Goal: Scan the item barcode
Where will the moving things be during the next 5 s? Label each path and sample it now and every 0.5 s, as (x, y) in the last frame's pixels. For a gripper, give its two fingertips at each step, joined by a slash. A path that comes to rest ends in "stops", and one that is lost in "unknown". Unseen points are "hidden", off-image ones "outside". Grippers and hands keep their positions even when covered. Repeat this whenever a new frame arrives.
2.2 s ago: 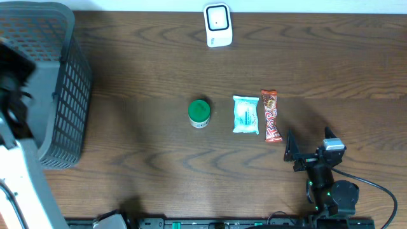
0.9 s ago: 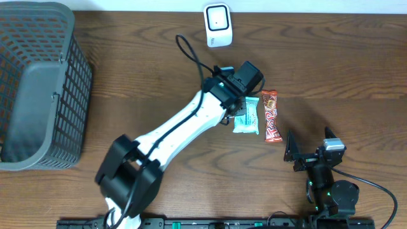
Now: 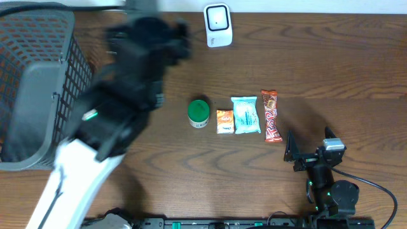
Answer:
red candy bar: (271, 116) (271, 116) (271, 116) (271, 116) (271, 116) (270, 117) (271, 117) (271, 118) (272, 120) (273, 122) (274, 127)
robot's left gripper: (111, 17)/(160, 10) outside outside/(20, 45) outside outside outside outside outside outside outside (1, 218)/(33, 196)
robot's right gripper: (290, 131)/(324, 128) (297, 129)/(332, 129) (283, 135)/(310, 138) (268, 105)/(286, 104) (270, 116)/(270, 116) (265, 125)/(265, 125) (271, 118)/(271, 118) (271, 128)/(271, 128) (271, 116)/(271, 116) (272, 131)/(272, 131) (276, 135)/(276, 135)

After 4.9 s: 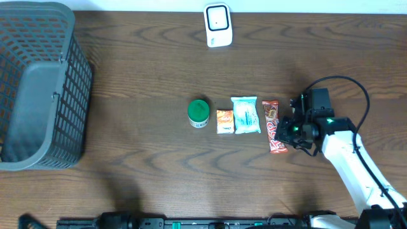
small orange packet: (225, 122) (225, 122) (225, 122) (225, 122) (225, 121) (224, 120) (224, 120) (224, 120) (222, 118) (220, 116) (219, 114)
red candy bar: (274, 127) (275, 126) (275, 126) (275, 125) (275, 125) (275, 125) (275, 125) (277, 129) (269, 142) (256, 143) (245, 118)
robot's left gripper: outside/(25, 208) (43, 173)/(69, 149) (66, 159)/(90, 137) (81, 148)/(102, 129) (95, 137)/(124, 126) (104, 137)/(134, 131) (102, 132)/(134, 129) stops
robot's right gripper: (278, 134)/(278, 134) (279, 146)/(279, 146) (268, 126)/(287, 131) (267, 128)/(296, 131) (259, 131)/(288, 129) (262, 127)/(288, 126) (264, 124)/(283, 123) (273, 130)/(278, 130) (270, 140)/(272, 140) (249, 145)/(249, 145) (241, 109)/(241, 109)

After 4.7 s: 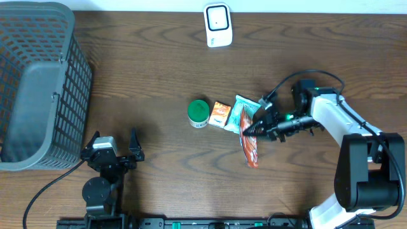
red candy bar: (249, 137) (243, 106) (239, 95) (242, 104) (244, 109) (245, 112) (242, 118) (241, 101) (240, 77) (251, 93) (267, 111)
robot's left gripper: (100, 132)/(133, 128) (99, 132)/(133, 128) (99, 132)/(133, 128) (90, 134)/(123, 128) (84, 136)/(118, 128) stops
robot's right gripper: (244, 132)/(244, 132) (239, 102)/(239, 102) (235, 93)/(235, 93) (238, 98)/(238, 98) (241, 102)/(241, 102) (240, 105)/(240, 105) (237, 121)/(237, 121) (237, 120)/(237, 120) (236, 68)/(236, 68) (250, 92)/(250, 92) (266, 103)/(266, 103)

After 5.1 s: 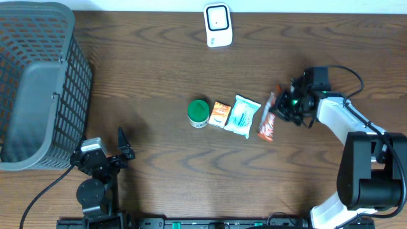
red candy bar: (270, 114) (285, 116) (282, 109) (274, 78) (253, 49) (231, 21) (223, 13) (271, 35) (357, 67) hidden hidden
robot's right gripper: (271, 110)/(271, 110) (291, 108)/(291, 108) (285, 109)/(285, 109) (277, 59)/(277, 59) (241, 22)/(241, 22) outside (224, 3)/(224, 3) (249, 25)/(249, 25) (388, 50)/(388, 50) outside outside

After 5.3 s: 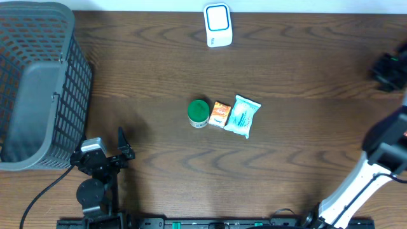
light blue wipes pack: (242, 116) (242, 116) (242, 116) (242, 117) (242, 114) (244, 128) (239, 133) (232, 133) (230, 117) (229, 93) (218, 77)
robot's right gripper: (364, 76)/(375, 85) (263, 80)/(289, 90) (241, 97)/(263, 103) (237, 120)/(257, 126) (241, 114)/(246, 115) (242, 131)/(243, 131) (239, 142)/(240, 143) (228, 139)/(229, 140) (226, 114)/(227, 115) (221, 85)/(221, 85) (212, 75)/(212, 74)

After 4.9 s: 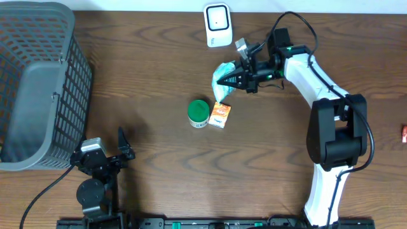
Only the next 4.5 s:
light blue wipes pack: (224, 81) (193, 58) (192, 54) (208, 60) (213, 50) (213, 40) (210, 34) (219, 33) (280, 55) (340, 76)
robot's right gripper: (216, 79)/(216, 78) (184, 54)/(184, 52) (186, 58)/(185, 56) (198, 55)/(198, 55) (209, 53)/(210, 54) (206, 21)/(207, 22) (204, 22)/(204, 23) (208, 24)/(208, 25) (229, 39)/(229, 40) (342, 62)/(343, 63)

